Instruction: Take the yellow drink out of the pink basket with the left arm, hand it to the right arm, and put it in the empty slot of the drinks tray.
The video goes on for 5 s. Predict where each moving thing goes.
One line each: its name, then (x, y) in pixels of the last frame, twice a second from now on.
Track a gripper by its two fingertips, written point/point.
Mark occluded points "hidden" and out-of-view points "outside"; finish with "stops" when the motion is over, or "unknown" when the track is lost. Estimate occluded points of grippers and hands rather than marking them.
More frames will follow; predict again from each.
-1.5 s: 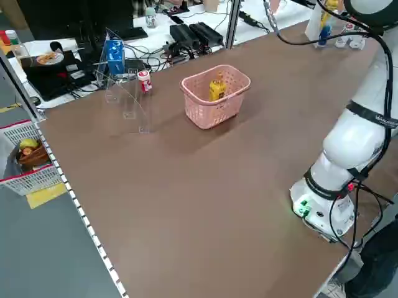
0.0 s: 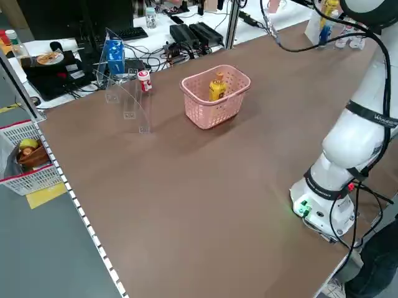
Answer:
left gripper: (201, 14)/(220, 9) (202, 31)/(219, 25) (202, 48)/(219, 41) (204, 61)/(219, 53) (207, 67)/(221, 59) (210, 74)/(224, 66) (212, 77)/(225, 69) (213, 79)/(226, 71) (214, 81)/(226, 73) stops

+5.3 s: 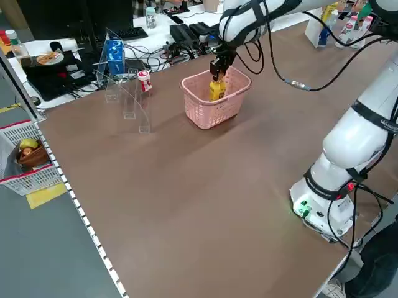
yellow drink bottle: (217, 95) (217, 95) (217, 95) (217, 88) (218, 69) (218, 50) (229, 40) (246, 36) (264, 32) (276, 37) (284, 48)
left gripper: (215, 81)/(223, 75) (215, 80)/(223, 75) (215, 80)/(222, 75) (215, 71)/(222, 67) (216, 50)/(223, 46) (216, 28)/(224, 25) (227, 18)/(235, 14) (246, 14)/(252, 11) (264, 11)/(270, 7) (277, 17)/(283, 13) (286, 30)/(291, 26)

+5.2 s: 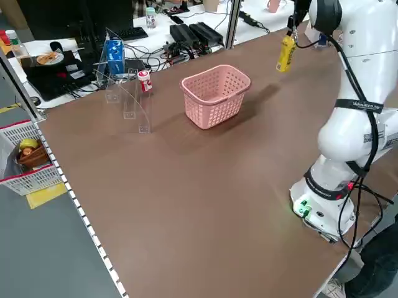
yellow drink bottle: (287, 52) (286, 57) (285, 61) (286, 63) stops
left gripper: (289, 35)/(295, 32) (288, 41)/(294, 37) (288, 46)/(294, 42) (287, 48)/(295, 43) (287, 50)/(297, 43) (279, 32)/(289, 27) (271, 15)/(280, 10) outside outside outside outside

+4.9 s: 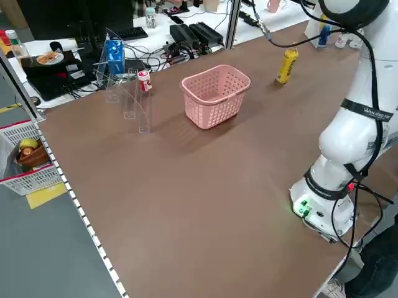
right gripper: outside outside (305, 11)/(317, 16) (301, 21)/(313, 24) (297, 34)/(309, 34) (293, 44)/(305, 42) (292, 45)/(303, 44) (291, 46)/(301, 45) stops

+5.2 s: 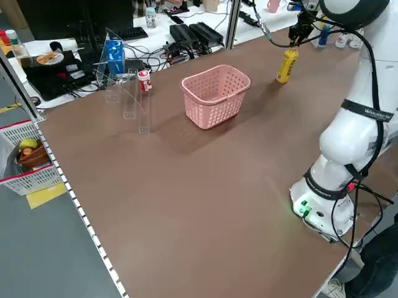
yellow drink bottle: (287, 64) (287, 64) (287, 64) (295, 53) (308, 36) (315, 25) hidden hidden hidden hidden hidden
right gripper: (290, 47)/(298, 46) (290, 48)/(298, 48) (291, 48)/(297, 48) (299, 37)/(305, 37) (311, 19)/(318, 18) (319, 7)/(325, 7) outside outside outside outside outside

